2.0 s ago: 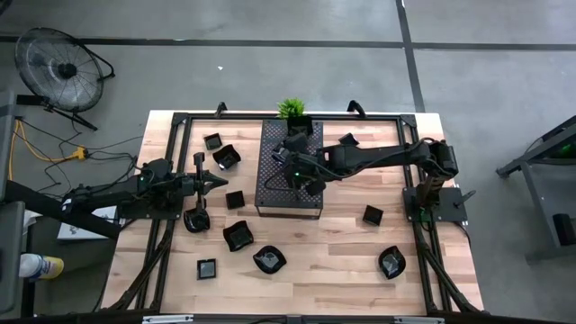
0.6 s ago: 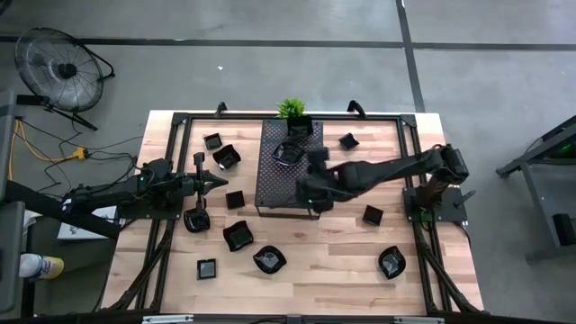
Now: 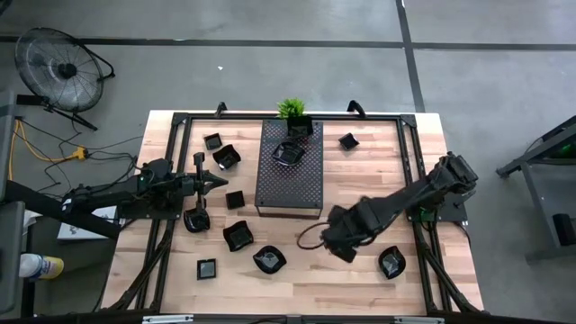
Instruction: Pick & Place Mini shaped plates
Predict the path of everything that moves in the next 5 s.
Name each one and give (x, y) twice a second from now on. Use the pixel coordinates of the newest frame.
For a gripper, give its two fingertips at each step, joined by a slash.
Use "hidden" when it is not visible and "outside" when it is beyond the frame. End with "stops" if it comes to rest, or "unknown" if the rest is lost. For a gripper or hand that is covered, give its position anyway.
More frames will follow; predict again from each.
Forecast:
robot's right gripper: (351, 233)/(355, 227) (371, 260)/(376, 256) (372, 258)/(378, 255) (373, 259)/(382, 254) (376, 261)/(387, 258) (375, 267)/(385, 263) (377, 266)/(385, 263) (379, 266)/(383, 264) (380, 265)/(382, 264) (380, 266)/(380, 266) (374, 268)/(374, 267)

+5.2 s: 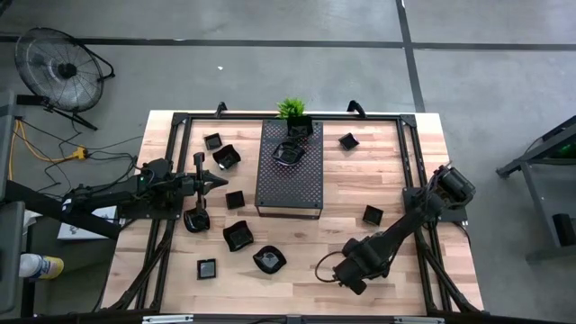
black leaf-shaped plate: (379, 257) (376, 246) (366, 230) (329, 204) (311, 180) (292, 155) (285, 148) (286, 151) stops
robot's right gripper: (372, 270)/(372, 270) (372, 266)/(372, 266) (365, 244)/(365, 244) (339, 213)/(339, 213) (320, 174)/(320, 174) (300, 156)/(300, 156) (292, 159)/(292, 159) (296, 162)/(296, 162) stops

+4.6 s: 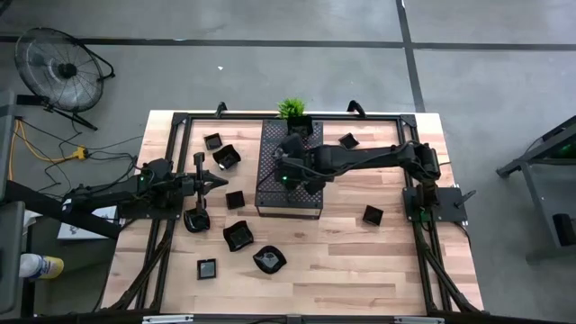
robot's right gripper: (298, 162)/(295, 157) (297, 163)/(295, 158) (297, 184)/(295, 178) (299, 216)/(297, 211) (297, 252)/(294, 247) (293, 247)/(291, 242) (290, 253)/(292, 248) (284, 260)/(286, 255) (282, 258)/(287, 251) (280, 262)/(284, 255) (281, 259)/(284, 255)

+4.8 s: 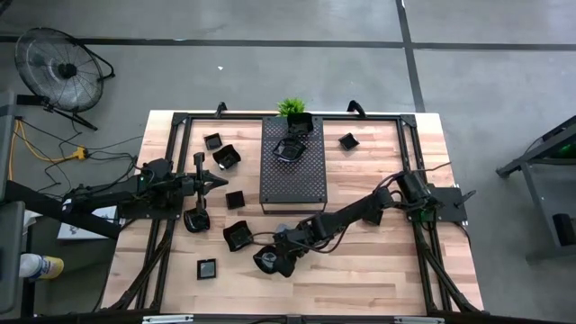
black leaf-shaped plate: (269, 259) (269, 261) (269, 262) (269, 264) (273, 261) (280, 238) (290, 188) (293, 156) (291, 139) (289, 147) (288, 149)
robot's right gripper: (281, 261)/(285, 255) (281, 259)/(283, 255) (281, 259)/(283, 256) (281, 258)/(281, 257) (281, 257)/(281, 257) (294, 236)/(294, 236) (305, 177)/(305, 177) (310, 140)/(310, 140) (298, 133)/(298, 133) (296, 142)/(296, 142) (299, 142)/(299, 142)

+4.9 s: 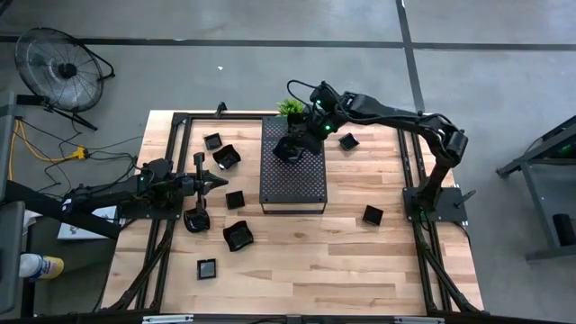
robot's right gripper: (299, 143)/(299, 143) (300, 141)/(300, 141) (301, 143)/(302, 140) (321, 144)/(322, 140) (345, 150)/(347, 146) (357, 167)/(358, 163) (358, 148)/(360, 144) (359, 152)/(358, 147) (358, 151)/(358, 143) (350, 151)/(349, 143) (351, 151)/(349, 145)

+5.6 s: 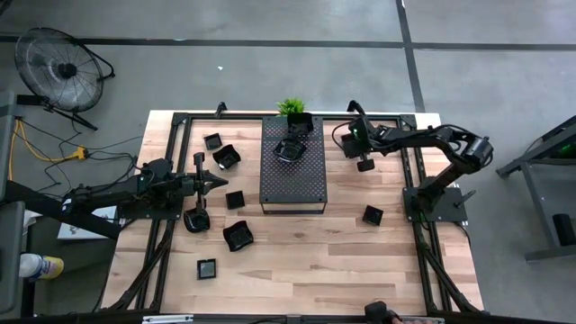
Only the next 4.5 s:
small black square dish: (349, 142) (352, 143) (355, 143) (350, 151) (333, 171) (316, 188) (299, 192) (294, 186) stops
robot's right gripper: (351, 148)/(351, 147) (353, 146)/(353, 146) (357, 144)/(357, 144) (356, 155)/(356, 155) (343, 175)/(343, 175) (319, 199)/(319, 199) (301, 198)/(301, 198) (296, 192)/(296, 192) stops

